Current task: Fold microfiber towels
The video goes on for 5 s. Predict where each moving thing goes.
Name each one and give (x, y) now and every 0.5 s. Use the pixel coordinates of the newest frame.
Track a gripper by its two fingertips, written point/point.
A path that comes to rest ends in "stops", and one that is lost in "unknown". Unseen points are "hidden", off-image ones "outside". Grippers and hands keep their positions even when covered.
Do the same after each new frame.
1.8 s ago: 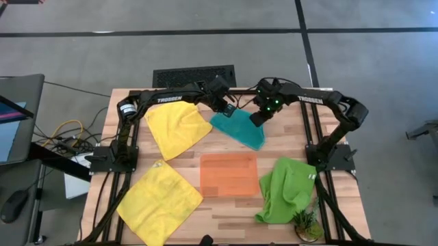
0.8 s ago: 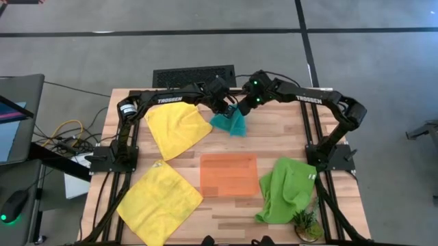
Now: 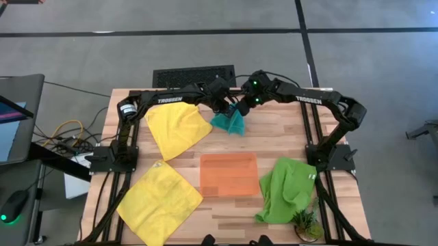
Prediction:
robot's left gripper: (228, 108)/(228, 109) (226, 107)/(226, 108) (220, 105)/(220, 105) (219, 104)/(220, 104) (215, 104)/(220, 107) (217, 105)/(221, 106) (219, 112)/(223, 113) (219, 110)/(223, 112) (220, 111)/(221, 111) (220, 106)/(220, 106) (225, 110)/(225, 110)
robot's right gripper: (235, 106)/(236, 105) (234, 106)/(235, 104) (231, 109)/(233, 107) (231, 109)/(233, 107) (232, 108)/(234, 107) (236, 103)/(238, 101) (238, 100)/(239, 97) stops

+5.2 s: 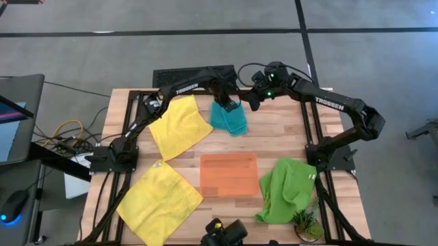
teal microfiber towel: (229, 119) (229, 119) (229, 119) (229, 119) (228, 118) (226, 117) (224, 116) (222, 114) (220, 111) stops
robot's left gripper: (227, 106)/(227, 106) (222, 105)/(225, 108) (221, 108)/(225, 111) (223, 110)/(226, 112) (223, 109)/(223, 109) (217, 106)/(217, 106) (215, 105)/(215, 105) (212, 103)/(212, 103) (210, 99)/(210, 99) (209, 97)/(209, 97) (207, 94)/(209, 98)

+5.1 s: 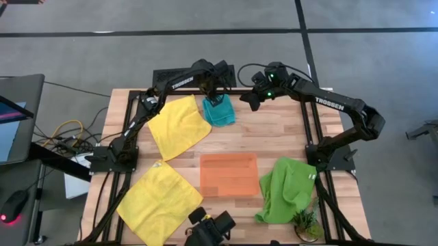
robot's left gripper: (207, 96)/(210, 100) (204, 92)/(208, 95) (202, 93)/(206, 96) (185, 101)/(190, 104) (191, 108)/(195, 110) (197, 102)/(201, 103) stops
robot's right gripper: (239, 99)/(241, 97) (243, 98)/(245, 96) (248, 97)/(250, 94) (240, 105)/(242, 102) (233, 106)/(234, 103) (235, 103)/(237, 101) (236, 102)/(238, 100) (232, 102)/(236, 98) (232, 101)/(237, 99) (230, 102)/(236, 100) (227, 107)/(233, 105)

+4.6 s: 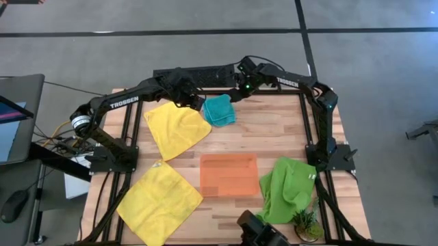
teal microfiber towel: (219, 110) (219, 110) (219, 111) (219, 112) (221, 113) (223, 115) stops
robot's left gripper: (198, 103)/(202, 104) (198, 103)/(201, 104) (197, 102)/(201, 103) (197, 102)/(201, 103) (197, 102)/(201, 104) (197, 103)/(201, 104) (205, 111)/(209, 111) (206, 112)/(210, 112) (211, 115)/(215, 115) (214, 114)/(217, 114) (219, 113)/(219, 113)
robot's right gripper: (230, 102)/(235, 100) (228, 108)/(233, 106) (225, 111)/(231, 109) (230, 116)/(234, 113) (233, 115)/(233, 114) stops

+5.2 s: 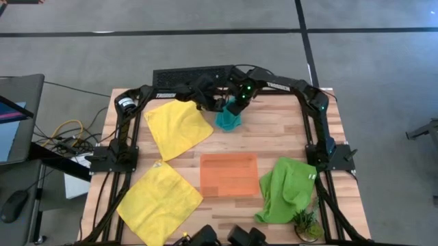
teal microfiber towel: (228, 114) (226, 115) (227, 135) (229, 155) (228, 167) (227, 172) (226, 173) (225, 174) (224, 174) stops
robot's left gripper: (223, 112)/(223, 112) (218, 113)/(218, 113) (216, 132)/(216, 132) (216, 155)/(216, 155) (211, 165)/(211, 165) (212, 167)/(212, 167) (213, 169)/(213, 169) (213, 170)/(213, 170) (211, 166)/(214, 171) (205, 159)/(209, 166) (179, 140)/(185, 145)
robot's right gripper: (236, 112)/(236, 112) (236, 114)/(236, 114) (235, 136)/(235, 136) (243, 153)/(243, 153) (240, 167)/(240, 167) (240, 171)/(240, 171) (241, 172)/(241, 172) (241, 174)/(241, 172) (241, 177)/(241, 170) (245, 172)/(245, 162) (250, 156)/(250, 145)

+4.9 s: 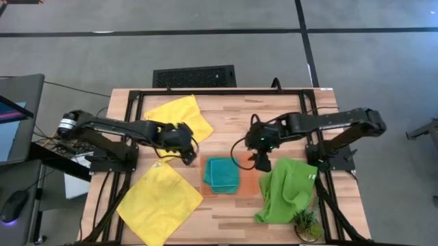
yellow microfiber towel: (177, 126) (177, 126) (177, 126) (177, 126) (177, 126) (180, 125) stops
robot's left gripper: (187, 142)/(193, 148) (169, 147)/(175, 151) (163, 153)/(169, 158) (164, 156)/(170, 160) (165, 158)/(169, 160) (176, 158)/(176, 158) (186, 151)/(186, 151) (185, 146)/(185, 146) (185, 148)/(185, 148) (181, 142)/(181, 142) (172, 134)/(172, 134)
robot's right gripper: (250, 159)/(249, 149) (251, 147)/(251, 137) (251, 146)/(251, 135) (251, 146)/(251, 135) (251, 146)/(251, 135) (246, 146)/(247, 136) (223, 148)/(221, 137) (210, 146)/(208, 136) (208, 141)/(207, 132) (210, 138)/(208, 129) (211, 138)/(210, 129)

